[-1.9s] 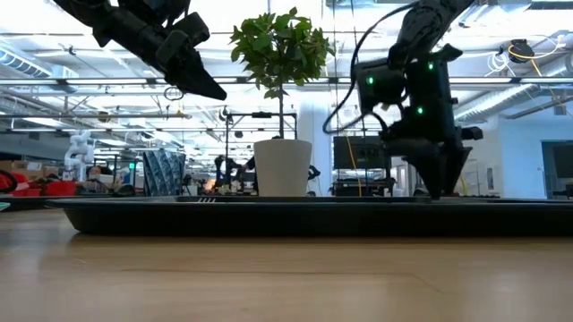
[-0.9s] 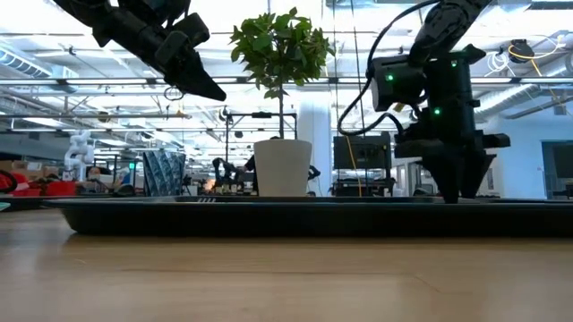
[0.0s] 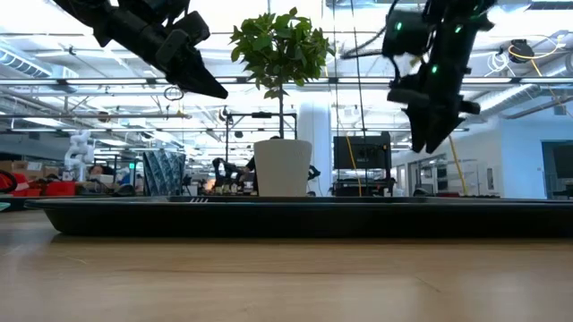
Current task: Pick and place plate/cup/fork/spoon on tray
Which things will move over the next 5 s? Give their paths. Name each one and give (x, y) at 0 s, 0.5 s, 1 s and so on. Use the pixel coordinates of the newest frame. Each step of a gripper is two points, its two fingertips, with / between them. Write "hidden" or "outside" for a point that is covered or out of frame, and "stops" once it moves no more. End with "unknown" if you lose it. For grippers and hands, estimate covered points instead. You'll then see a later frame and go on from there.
metal spoon with blue handle: hidden hidden hidden hidden hidden (421, 148) (390, 162) (374, 191) (360, 202) stops
robot's left gripper: (228, 96)/(228, 94) (229, 95)/(229, 94) (225, 101)/(225, 99) (224, 103)/(223, 102) (224, 102)/(224, 101) (222, 105)/(222, 104) (214, 120)/(214, 119) (215, 119)/(215, 119) (221, 111)/(219, 111) (256, 41)/(253, 39) (299, 94)/(295, 94)
robot's right gripper: (418, 149)/(429, 150) (415, 176)/(421, 174) (423, 200)/(426, 198) (425, 206)/(428, 204) (442, 197)/(442, 197) (422, 152)/(422, 152) (374, 157)/(374, 157) (367, 185)/(370, 186) (346, 169)/(359, 180) (355, 121)/(364, 124) (368, 103)/(376, 103)

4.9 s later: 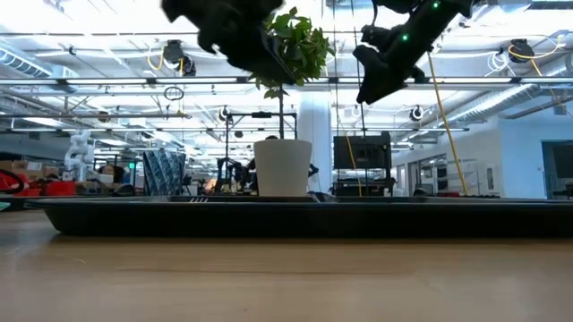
metal spoon with blue handle: (356, 203) (356, 203) (356, 203) (356, 203) (356, 203) (356, 203) (354, 203) (335, 194) (305, 180) (283, 149) (387, 75)
robot's left gripper: (295, 84)/(292, 83) (320, 130)/(309, 134) (335, 162)/(319, 169) (352, 170)/(332, 178) (375, 173)/(355, 182) (369, 196)/(356, 201) (352, 214)/(348, 215) (349, 192)/(348, 193) (284, 170)/(283, 170) (291, 149)/(290, 149) (381, 76)/(380, 77)
robot's right gripper: (361, 101)/(369, 102) (407, 94)/(416, 92) (410, 79)/(419, 80) (409, 81)/(418, 82) (404, 78)/(413, 79) (403, 78)/(411, 79) (403, 78)/(411, 79) (404, 81)/(412, 82) stops

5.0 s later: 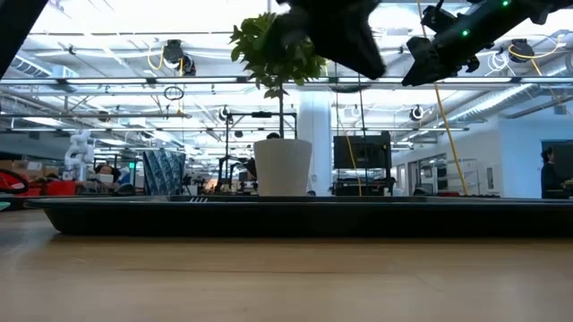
metal spoon with blue handle: (387, 75) (439, 78) (376, 97) (305, 128) (241, 167) (232, 176) (222, 185) (226, 197) stops
robot's left gripper: (381, 76)/(380, 77) (415, 88)/(415, 89) (367, 103)/(367, 103) (301, 132)/(300, 133) (224, 173)/(223, 173) (220, 192)/(218, 193) (220, 194)/(219, 194) (223, 193)/(216, 197) (238, 171)/(231, 175) (208, 84)/(205, 85) (71, 120)/(69, 118)
robot's right gripper: (405, 84)/(413, 84) (405, 84)/(413, 85) (406, 86)/(414, 86) (406, 85)/(414, 86) (406, 87)/(414, 87) (405, 86)/(414, 87) (405, 86)/(414, 86) (406, 87)/(414, 87) (406, 88)/(414, 88) (407, 78)/(415, 78) (400, 69)/(407, 70)

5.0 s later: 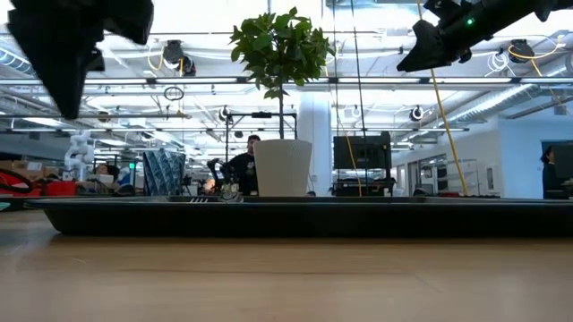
green plate: (2, 207) (2, 207) (2, 207) (2, 207) (2, 204) (2, 194) (68, 56) (275, 101) (331, 107) (333, 107) (336, 106)
robot's left gripper: (71, 120)/(69, 118) outside outside outside outside outside (29, 74)/(29, 74) (229, 94)/(229, 94) (255, 92)/(255, 92) (256, 100)/(256, 100) (261, 93)/(261, 93)
robot's right gripper: (400, 69)/(407, 70) (402, 76)/(408, 76) (403, 76)/(409, 77) (402, 74)/(409, 76) (405, 80)/(412, 83) (404, 80)/(411, 82) (405, 79)/(412, 81) (403, 80)/(410, 84) (404, 87)/(406, 97) (403, 74)/(403, 87) (402, 78)/(402, 90)

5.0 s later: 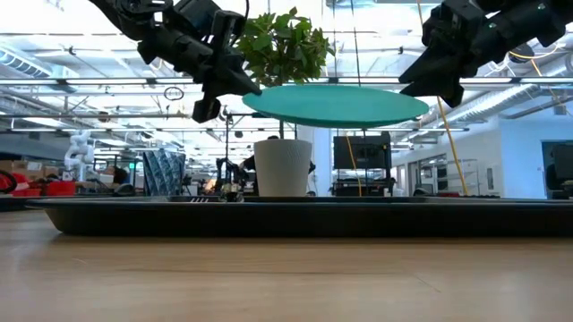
green plate: (336, 106) (341, 92) (343, 105) (357, 133) (356, 164) (343, 187) (334, 193) (332, 196) (329, 200) (334, 199) (336, 204)
robot's left gripper: (261, 93)/(261, 93) (265, 85)/(265, 85) (267, 80)/(268, 76) (249, 67)/(249, 61) (247, 55)/(247, 52) (240, 34)/(239, 31) (216, 27)/(214, 24) (213, 35)/(211, 32) stops
robot's right gripper: (402, 78)/(402, 90) (400, 74)/(401, 86) (394, 80)/(394, 80) (400, 96)/(400, 96) (392, 132)/(392, 132) (386, 173)/(386, 173) (378, 177)/(378, 177) (379, 189)/(379, 190) (380, 189)/(387, 196) (382, 189)/(389, 196) (406, 199)/(413, 204)

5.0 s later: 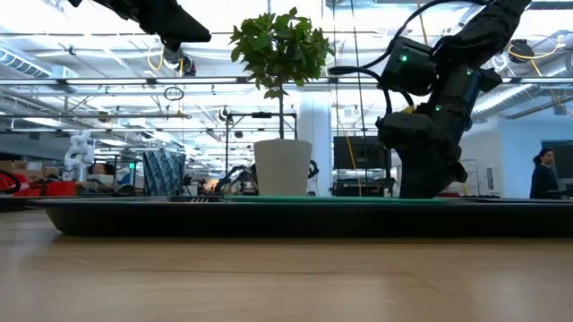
robot's left gripper: (211, 38)/(209, 34) (210, 40)/(208, 36) (193, 99)/(194, 98) (181, 124)/(183, 124) (163, 131)/(166, 131) (155, 136)/(157, 137) (159, 135)/(160, 135) (158, 135)/(160, 136) (160, 140)/(163, 142) (162, 140)/(164, 142) (160, 150)/(161, 153)
robot's right gripper: (406, 199)/(413, 204) (408, 178)/(415, 185) (373, 132)/(377, 140) (365, 102)/(369, 109) (362, 76)/(365, 82) (358, 63)/(360, 68) (353, 35)/(357, 39) (358, 40)/(363, 41) (355, 51)/(361, 52) (355, 63)/(361, 62) (359, 58)/(366, 58)

